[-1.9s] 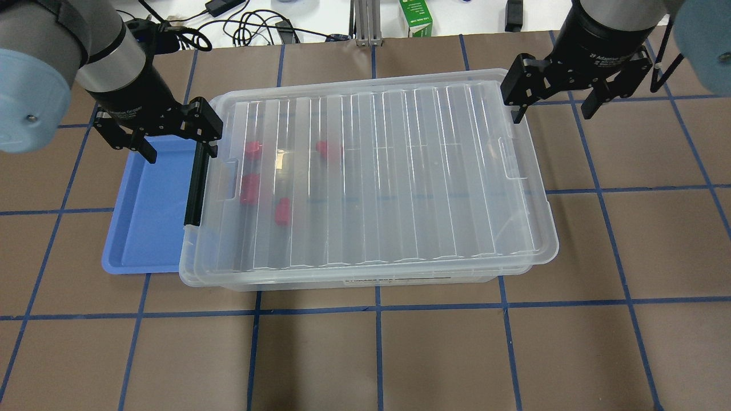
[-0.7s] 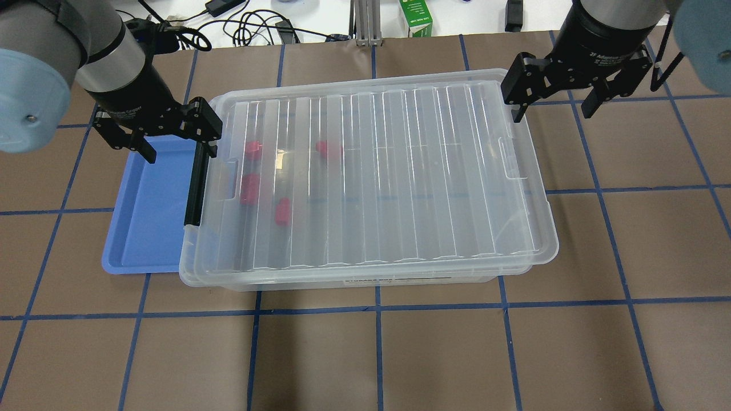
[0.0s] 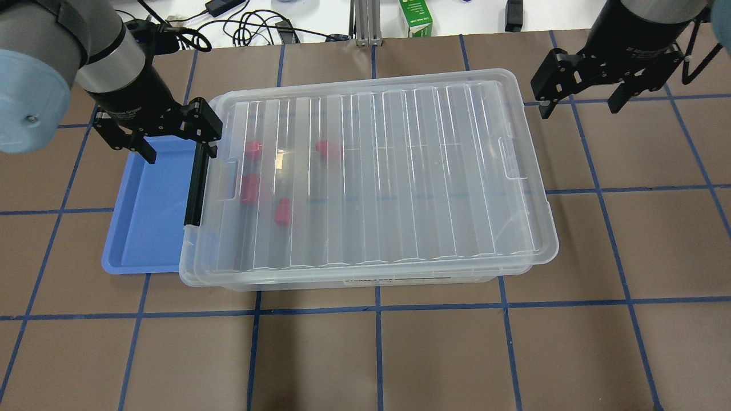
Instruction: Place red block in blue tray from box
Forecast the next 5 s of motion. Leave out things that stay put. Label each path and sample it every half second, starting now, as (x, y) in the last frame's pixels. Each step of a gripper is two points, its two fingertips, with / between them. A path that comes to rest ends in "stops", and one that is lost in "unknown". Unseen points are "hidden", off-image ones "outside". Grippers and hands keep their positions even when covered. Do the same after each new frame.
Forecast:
clear plastic lid: (369, 174) (369, 174) (369, 174) (369, 174) (369, 174) (369, 174) (381, 174) (397, 174) (414, 173) (435, 173) (459, 172)
robot's left gripper: (157, 159)/(213, 153) (157, 159)/(213, 153) (157, 159)/(213, 153) (158, 159)/(213, 153) (158, 158)/(214, 152) (160, 159)/(215, 153) (165, 160)/(219, 154) (165, 160)/(218, 154) (166, 161)/(220, 156) (169, 163)/(222, 156) (188, 173)/(223, 168)
robot's right gripper: (545, 113)/(609, 108) (559, 120)/(620, 113) (550, 144)/(604, 138) (536, 155)/(586, 150) (532, 157)/(581, 152) (529, 158)/(577, 153) (530, 158)/(578, 152) (546, 156)/(593, 148) (570, 156)/(617, 147) (596, 155)/(644, 146) (619, 154)/(667, 146)

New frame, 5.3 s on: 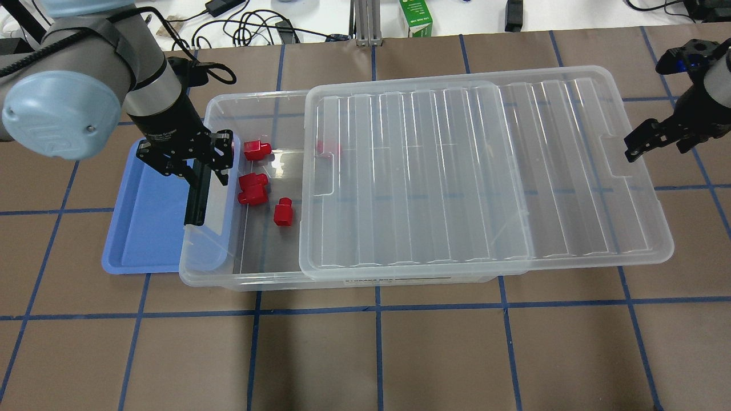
clear plastic lid: (473, 172) (489, 172) stops
red block: (283, 211) (283, 211) (283, 211) (283, 211) (283, 211) (283, 211) (283, 211) (283, 211) (281, 207) (269, 187) (222, 160)
robot's left gripper: (198, 185)/(226, 181) (223, 196)/(248, 193) (240, 207)/(264, 204) (258, 212)/(281, 210) (265, 212)/(287, 209) (268, 216)/(292, 214) (268, 218)/(295, 216) (271, 221)/(296, 218) (278, 216)/(293, 215) (263, 191)/(279, 189) (222, 164)/(241, 162)
robot's right gripper: (632, 156)/(681, 148) (651, 158)/(700, 151) (657, 148)/(709, 141) (699, 128)/outside (719, 119)/outside (617, 112)/(686, 107) (527, 110)/(591, 107) stops

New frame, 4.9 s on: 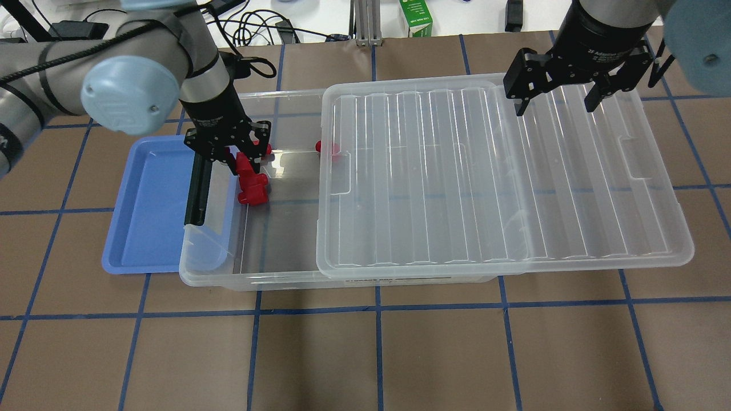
clear plastic lid: (491, 172) (491, 172) (491, 172) (491, 172) (491, 172) (491, 172) (491, 172) (491, 172) (489, 172) (471, 172) (437, 172)
red block: (246, 163) (165, 151) (151, 164) (145, 180) (147, 189) (159, 197) (167, 200) stops
robot's left gripper: (239, 173)/(257, 171) (161, 155)/(180, 152) (114, 173)/(130, 171) (129, 187)/(144, 185) (147, 201)/(160, 199) (152, 206)/(167, 204) (136, 198)/(171, 194) (110, 166)/(153, 163) (114, 139)/(168, 137) (147, 146)/(205, 143) (155, 153)/(214, 151)
robot's right gripper: (521, 110)/(585, 107) (521, 109)/(586, 106) (521, 109)/(585, 106) (521, 109)/(585, 106) (524, 109)/(588, 106) (617, 104)/(680, 92) (715, 129)/outside (691, 167)/outside (675, 176)/(724, 173) (649, 175)/(698, 173) (606, 167)/(655, 166)

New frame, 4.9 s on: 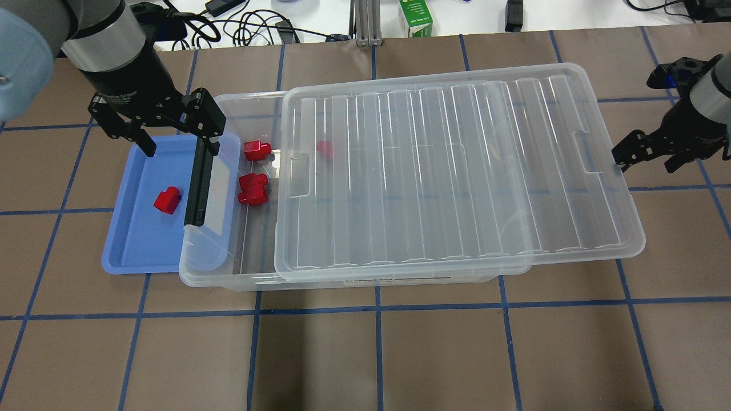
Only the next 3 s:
clear plastic lid: (447, 171) (414, 173) (374, 174) (361, 175) stops
robot's right gripper: (620, 170)/(669, 168) (570, 163)/(619, 162) (537, 161)/(586, 161) (528, 157)/(576, 155) (543, 127)/(597, 125) (563, 124)/(627, 122) (530, 120)/(595, 118)

